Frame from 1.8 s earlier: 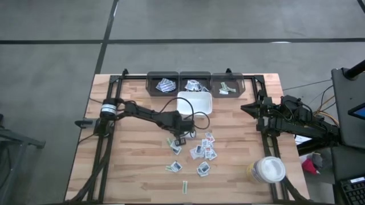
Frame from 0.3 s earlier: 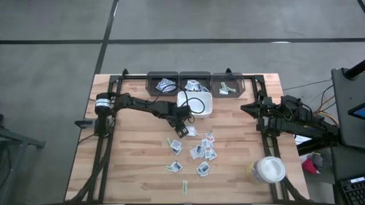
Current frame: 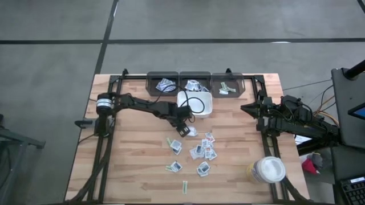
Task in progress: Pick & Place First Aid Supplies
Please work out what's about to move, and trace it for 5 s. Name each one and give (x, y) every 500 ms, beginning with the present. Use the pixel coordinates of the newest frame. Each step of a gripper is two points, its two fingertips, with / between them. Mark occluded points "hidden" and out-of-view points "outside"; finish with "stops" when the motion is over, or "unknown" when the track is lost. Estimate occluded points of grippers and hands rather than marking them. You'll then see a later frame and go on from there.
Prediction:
white gauze packet: (190, 132) (190, 132) (190, 132) (187, 131) (185, 130) (185, 130) (184, 130) (183, 131) (182, 123) (174, 94) (167, 78)
robot's left gripper: (182, 124)/(185, 127) (180, 127)/(182, 131) (177, 133)/(177, 133) (178, 130)/(178, 130) (174, 123)/(174, 123) (175, 125)/(175, 125) (176, 125)/(176, 125) (179, 127)/(179, 127) (180, 119)/(180, 119) (170, 88)/(170, 88) (159, 68)/(159, 68)

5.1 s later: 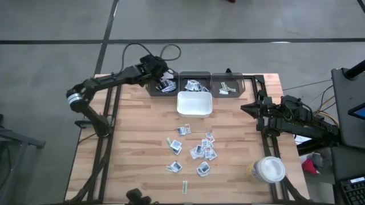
white gauze packet: (165, 75) (166, 83) (169, 88) (170, 89) (169, 88) hidden (168, 88) stops
robot's left gripper: (160, 69)/(160, 69) (160, 69)/(160, 69) (164, 78)/(164, 78) (164, 81)/(164, 81) (161, 69)/(163, 73) (176, 92)/(179, 95) (185, 132)/(186, 137) (189, 145)/(192, 149) (193, 145)/(194, 151) (195, 146)/(196, 151) (191, 145)/(192, 150)

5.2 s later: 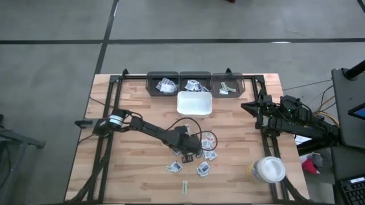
white gauze packet: (195, 152) hidden hidden hidden hidden hidden hidden (190, 116) (182, 91) (172, 74) (168, 80)
robot's left gripper: (188, 143)/(189, 147) (189, 139)/(189, 140) (188, 145)/(188, 147) (189, 146)/(191, 151) (187, 147)/(189, 151) (187, 148)/(187, 149) (190, 151)/(190, 151) (193, 137)/(193, 137) (183, 90)/(183, 90) (170, 71)/(170, 71) (172, 78)/(172, 78)

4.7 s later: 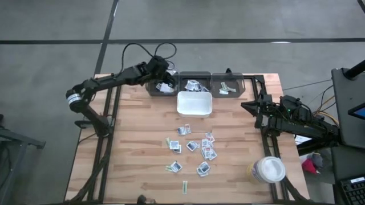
white gauze packet: (169, 73) (167, 85) (167, 85) (167, 85) (167, 85) (167, 85) hidden (167, 85) stops
robot's left gripper: (170, 74)/(170, 74) (170, 80)/(170, 80) (166, 81)/(166, 81) (165, 81)/(165, 81) (165, 81)/(165, 81) (162, 79)/(164, 78) (181, 91)/(181, 91) (183, 118)/(184, 120) (182, 125)/(182, 127) (181, 134)/(181, 136) (182, 134)/(183, 138)

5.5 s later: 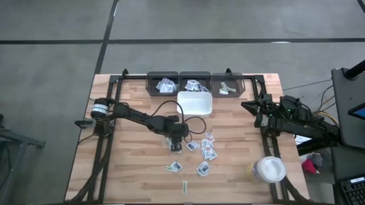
blue and white wipe packet: hidden hidden hidden hidden hidden hidden hidden hidden (185, 98) (190, 76) (193, 75)
robot's left gripper: (183, 133)/(183, 138) (180, 138)/(180, 141) (184, 139)/(184, 139) (186, 139)/(186, 139) (186, 138)/(186, 138) (186, 137)/(186, 140) (185, 137)/(186, 141) (184, 139)/(184, 139) (186, 114)/(186, 115) (187, 73)/(187, 73) (193, 73)/(193, 73)

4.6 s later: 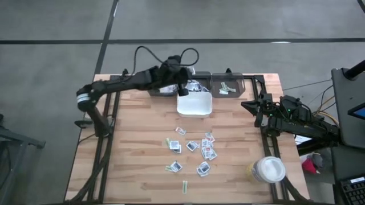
blue and white wipe packet: (191, 71) (194, 76) (197, 81) (196, 84) stops
robot's left gripper: (189, 71)/(189, 71) (194, 73)/(194, 73) (196, 80)/(196, 80) (194, 80)/(195, 82) (185, 90)/(186, 93) (178, 118)/(180, 121) (166, 123)/(168, 126) (152, 121)/(153, 124) (144, 120)/(145, 123) stops
robot's right gripper: (241, 104)/(241, 103) (241, 104)/(241, 103) (241, 104)/(241, 103) (241, 102)/(241, 101) (240, 109)/(240, 108) (237, 114)/(237, 113) (224, 118)/(224, 117) (207, 128)/(207, 127) (196, 142)/(196, 140) (191, 144)/(191, 143) (192, 143)/(193, 139)

